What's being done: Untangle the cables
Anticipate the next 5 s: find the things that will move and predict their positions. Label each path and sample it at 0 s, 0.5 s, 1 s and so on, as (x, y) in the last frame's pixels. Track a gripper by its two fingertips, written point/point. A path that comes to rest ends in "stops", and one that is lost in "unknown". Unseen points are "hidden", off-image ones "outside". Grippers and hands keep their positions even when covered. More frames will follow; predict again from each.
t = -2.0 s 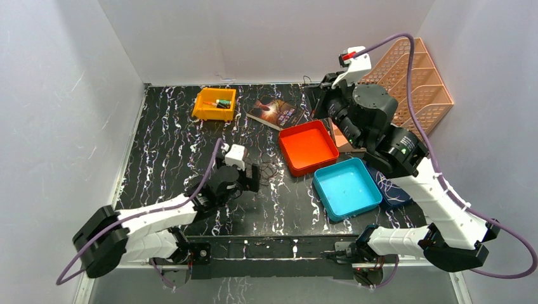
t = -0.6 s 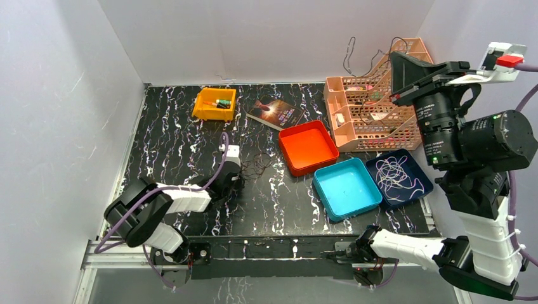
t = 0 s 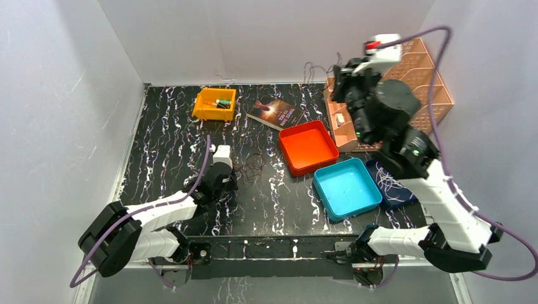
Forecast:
thin black cable: (320, 71) (310, 138) (306, 137) (307, 139) (307, 142) (309, 146) (315, 152) stops
robot's right gripper: (337, 65)/(337, 65) (326, 98)/(326, 98) (325, 98)/(325, 98) (328, 74)/(328, 74) (322, 106)/(322, 106) (313, 131)/(319, 131) (313, 129)/(323, 129) (321, 140)/(330, 140) (313, 148)/(322, 148) (303, 142)/(312, 142) (321, 130)/(333, 130)

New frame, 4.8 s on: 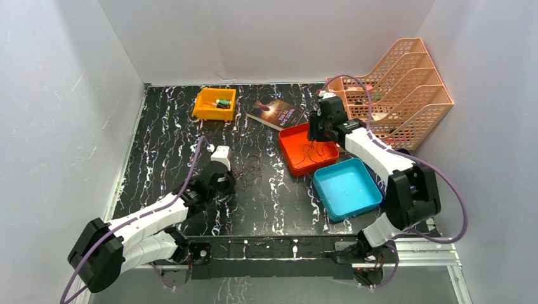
robot's left gripper: (234, 180)/(235, 180) (236, 179)/(237, 180) (239, 179)/(240, 179) (243, 179)/(244, 179) (246, 177)/(247, 177) (248, 178)/(249, 178) (252, 181)/(253, 181) (252, 181)/(253, 182) (247, 178)/(253, 181) (226, 168)/(245, 173) (238, 156)/(255, 167)
robot's right gripper: (309, 136)/(318, 136) (321, 130)/(333, 131) (309, 138)/(324, 137) (283, 157)/(296, 154) (263, 170)/(273, 165) (259, 172)/(265, 162) (253, 171)/(256, 160) (253, 174)/(253, 169) (256, 165)/(256, 165) (257, 148)/(257, 148) (254, 139)/(254, 139)

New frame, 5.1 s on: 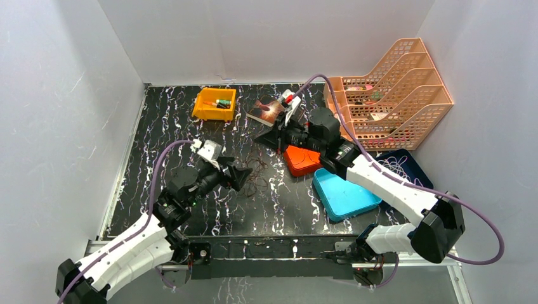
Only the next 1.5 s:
robot's left gripper: (235, 158)/(252, 168) (245, 154)/(256, 162) (244, 164)/(247, 165) (239, 171)/(241, 172)
robot's right gripper: (255, 138)/(255, 138) (251, 140)/(251, 140) (255, 127)/(255, 127) (268, 112)/(268, 112)

